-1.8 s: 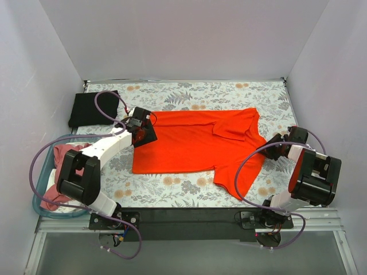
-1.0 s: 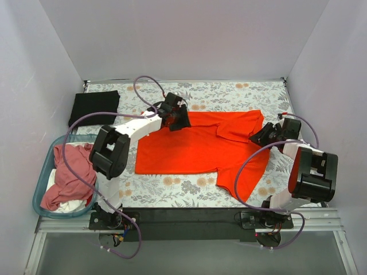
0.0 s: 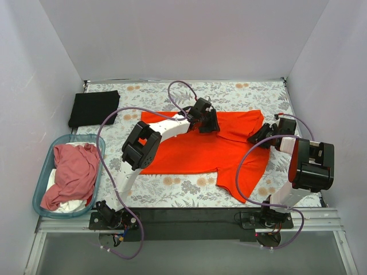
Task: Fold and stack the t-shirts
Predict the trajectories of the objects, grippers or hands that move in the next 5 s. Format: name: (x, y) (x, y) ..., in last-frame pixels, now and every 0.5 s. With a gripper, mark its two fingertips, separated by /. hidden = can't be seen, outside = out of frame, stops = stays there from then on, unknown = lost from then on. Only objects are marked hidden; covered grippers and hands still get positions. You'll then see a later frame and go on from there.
robot's left gripper: (212, 131)/(220, 130) (217, 134)/(221, 133) (219, 134)/(220, 134) (216, 135)/(217, 134) (218, 126)/(219, 126) (206, 130)/(218, 127) (152, 109)/(159, 105) (148, 116)/(154, 112) (149, 110)/(156, 105) (138, 115)/(150, 108) (130, 166)/(143, 159)
robot's right gripper: (248, 139)/(250, 140) (246, 140)/(246, 140) (246, 139)/(246, 139) (243, 144)/(243, 144) (245, 140)/(245, 140) (245, 139)/(248, 141) (253, 110)/(255, 112) (258, 113)/(259, 115) (260, 109)/(262, 111) (266, 113)/(271, 116) (261, 145)/(267, 149)

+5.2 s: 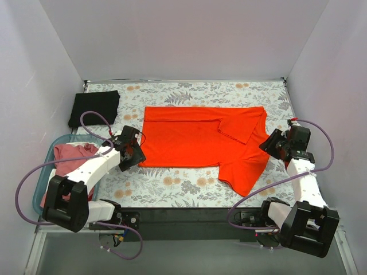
orange-red t-shirt: (209, 142) (209, 142) (209, 143) (209, 143) (209, 143) (208, 144) (208, 138) (207, 136) (207, 133) stops
robot's left gripper: (130, 168)/(141, 161) (134, 167)/(142, 163) (137, 166)/(139, 165) (137, 166)/(139, 165) (138, 166)/(139, 165) (136, 165)/(138, 164) (137, 148)/(138, 147) (137, 140)/(138, 139) (138, 136)/(139, 135) (138, 135)/(140, 133) (129, 132)/(140, 126)
robot's right gripper: (260, 146)/(266, 149) (259, 149)/(265, 153) (261, 154)/(267, 158) (262, 159)/(268, 163) (264, 161)/(266, 163) (264, 163)/(264, 163) (267, 146)/(267, 146) (265, 138)/(265, 138) (264, 138)/(264, 138) (262, 137)/(265, 139) (262, 130)/(267, 133)

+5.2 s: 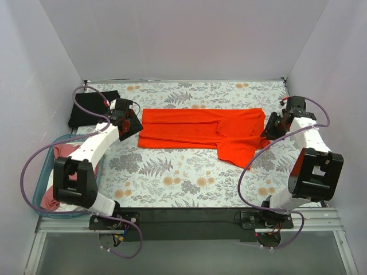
robot's left gripper: (128, 136)/(139, 130) (130, 151)/(141, 144) (136, 151)/(146, 145) (159, 151)/(170, 147) (200, 157)/(212, 155) (215, 160)/(225, 159) (221, 158)/(222, 157) (224, 131)/(226, 130) (219, 127)/(221, 126) (217, 122)/(218, 122) (215, 121)/(216, 120)
robot's right gripper: (261, 136)/(266, 138) (257, 141)/(261, 143) (255, 140)/(259, 142) (250, 159)/(254, 162) (248, 166)/(252, 168) (246, 167)/(249, 168) (248, 164)/(248, 164) (254, 127)/(254, 127) (247, 115)/(247, 115) (245, 110)/(245, 110) (242, 105)/(242, 105)

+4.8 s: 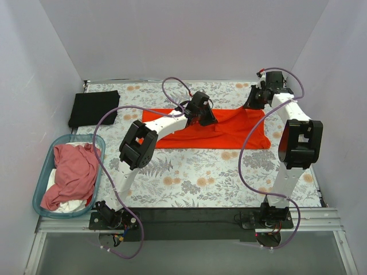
orange-red t-shirt: (205, 128) (205, 128) (205, 128) (205, 128) (205, 128) (205, 128) (205, 128) (204, 131) (203, 144) stops
robot's left gripper: (216, 122)/(217, 121) (213, 120)/(214, 119) (209, 122)/(215, 119) (175, 126)/(186, 120) (137, 155)/(146, 146) (136, 152)/(144, 144) (138, 147)/(141, 143) (138, 144)/(139, 143) (132, 166)/(134, 165) (123, 166)/(132, 157) (142, 135)/(151, 129)
robot's right gripper: (244, 107)/(244, 107) (241, 107)/(241, 107) (239, 108)/(242, 108) (263, 132)/(270, 137) (261, 144)/(266, 150) (260, 143)/(265, 150) (260, 140)/(264, 146) (266, 143)/(266, 143) (269, 157)/(269, 157) (269, 149)/(275, 154) (248, 144)/(253, 147)

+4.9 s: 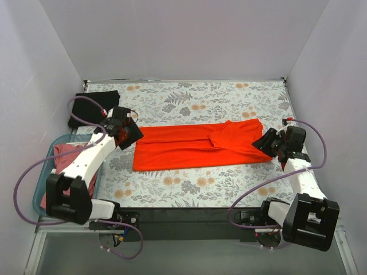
orange-red t-shirt: (203, 146) (203, 146) (195, 141) (200, 148) (200, 147) (202, 140) (203, 135) (206, 132) stops
robot's left gripper: (131, 144)/(141, 138) (152, 130)/(161, 127) (153, 151)/(161, 147) (166, 191)/(178, 186) (161, 162)/(171, 157) (163, 171)/(172, 167) (164, 172)/(174, 167) (163, 175)/(175, 170) (163, 176)/(175, 172) (166, 176)/(179, 173) (170, 175)/(181, 173)
robot's right gripper: (253, 143)/(258, 146) (243, 149)/(246, 152) (240, 121)/(242, 124) (218, 109)/(221, 110) (213, 106)/(216, 107) (217, 117)/(220, 118) (222, 100)/(224, 102) (229, 113)/(234, 115) (229, 176)/(237, 177) (223, 181)/(230, 183) (224, 182)/(226, 183)

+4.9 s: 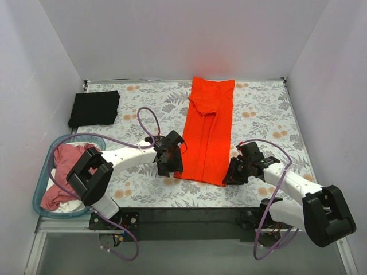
orange-red t-shirt: (206, 132) (206, 132) (206, 132) (202, 146) (201, 139) (200, 131) stops
robot's left gripper: (169, 176)/(181, 173) (171, 176)/(180, 175) (175, 175)/(177, 175) (175, 201)/(177, 201) (175, 162)/(177, 162) (174, 138)/(175, 138) (175, 132)/(177, 132) (169, 132)/(177, 130) (187, 145)/(191, 144) (185, 155)/(189, 154) (183, 158)/(187, 158)
robot's right gripper: (223, 182)/(226, 183) (225, 183)/(225, 183) (224, 183)/(224, 183) (227, 194)/(227, 194) (230, 156)/(230, 156) (229, 135)/(229, 135) (228, 131)/(228, 131) (225, 130)/(230, 130) (215, 135)/(216, 135) (211, 140)/(212, 140) (210, 120)/(212, 120)

